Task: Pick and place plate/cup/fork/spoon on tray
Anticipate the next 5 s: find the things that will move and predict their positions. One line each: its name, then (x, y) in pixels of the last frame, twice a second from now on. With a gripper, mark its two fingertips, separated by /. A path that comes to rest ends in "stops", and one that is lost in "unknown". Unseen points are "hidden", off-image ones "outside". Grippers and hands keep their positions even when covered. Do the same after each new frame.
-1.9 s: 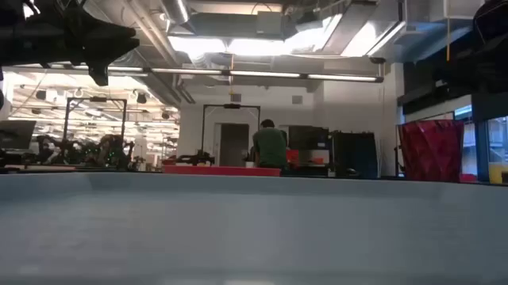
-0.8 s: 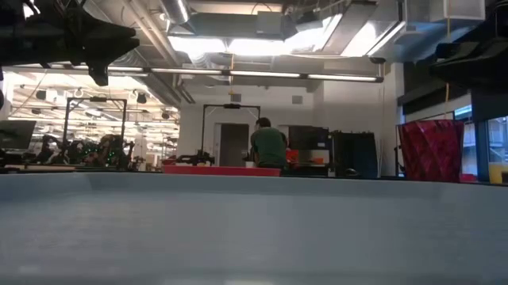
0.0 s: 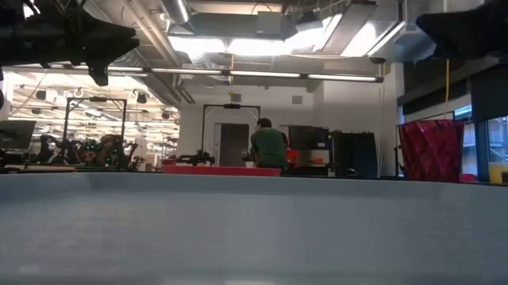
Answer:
robot's left gripper: (139, 41)/(136, 32) (140, 41)/(138, 34) (135, 22)/(133, 15) (135, 22)/(133, 15) (135, 22)/(133, 15) (135, 23)/(133, 16) (136, 28)/(135, 21) stops
robot's right gripper: (432, 12)/(428, 14) outside outside outside (406, 7)/(409, 5) (372, 74)/(372, 74) (415, 107)/(415, 107) (440, 133)/(440, 133) (395, 123)/(395, 123) (392, 124)/(394, 125) (400, 119)/(403, 123)

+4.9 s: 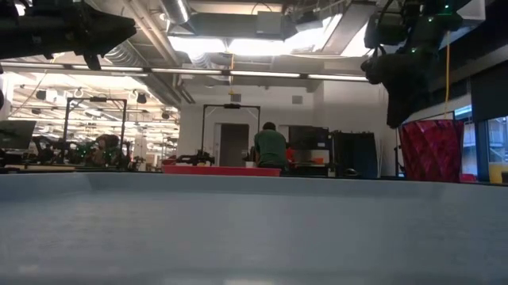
red translucent cup: (432, 154) (432, 154) (434, 154) (425, 154) (387, 140) (398, 122) (411, 119) (408, 140) (397, 133) (396, 125) (403, 133)
robot's right gripper: (395, 124)/(398, 128) (432, 120)/(433, 124) (441, 131)/(443, 133) (439, 145)/(442, 146) (398, 133)/(398, 133) (394, 93)/(394, 94) (419, 122)/(419, 122) (408, 125)/(408, 126) (404, 122)/(403, 124) (390, 103)/(390, 106) (402, 126)/(401, 128)

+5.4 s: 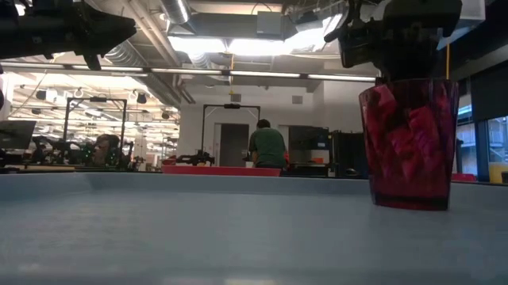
red plate: (221, 172) (221, 172) (221, 172) (221, 172) (221, 172) (221, 172) (221, 172) (221, 172) (220, 172) (217, 168) (217, 131)
robot's left gripper: (136, 28)/(135, 22) (136, 28)/(135, 22) (136, 28)/(135, 22) (137, 28)/(136, 21) (180, 36)/(182, 31) (183, 93)/(187, 94) (177, 134)/(182, 134) (170, 161)/(174, 161) (167, 176)/(172, 177) (186, 168)/(186, 168) (193, 112)/(193, 112)
robot's right gripper: (402, 124)/(401, 129) (389, 75)/(386, 87) (327, 44)/(328, 48) (335, 72)/(339, 69) (376, 77)/(383, 72) (401, 106)/(407, 98) (419, 130)/(426, 122) stops

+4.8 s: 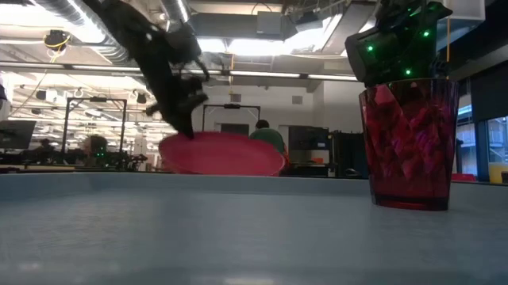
red plate: (221, 155) (210, 94) (191, 84) (206, 109) (200, 105) (204, 114) (211, 126) (218, 161) (223, 191) (229, 197) (229, 197)
robot's left gripper: (193, 138)/(193, 138) (185, 92)/(185, 92) (183, 95)/(183, 95) (193, 116)/(193, 116) (194, 129)/(194, 129) (194, 136)/(194, 135) (192, 140)/(192, 140) (192, 141)/(193, 139) (198, 139)/(200, 137) (199, 136)/(203, 132) (208, 139)/(211, 137)
robot's right gripper: (419, 132)/(426, 124) (417, 132)/(423, 125) (416, 133)/(422, 125) (416, 133)/(423, 126) (414, 134)/(420, 127) (413, 134)/(419, 127) (411, 135)/(418, 127) (411, 135)/(418, 127) (411, 135)/(418, 127) (414, 137)/(419, 130) (494, 134)/(497, 126)

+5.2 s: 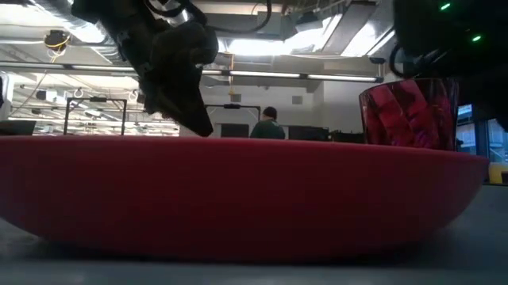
robot's left gripper: (210, 137)/(212, 135) (214, 122)/(216, 120) (201, 130)/(202, 128) stops

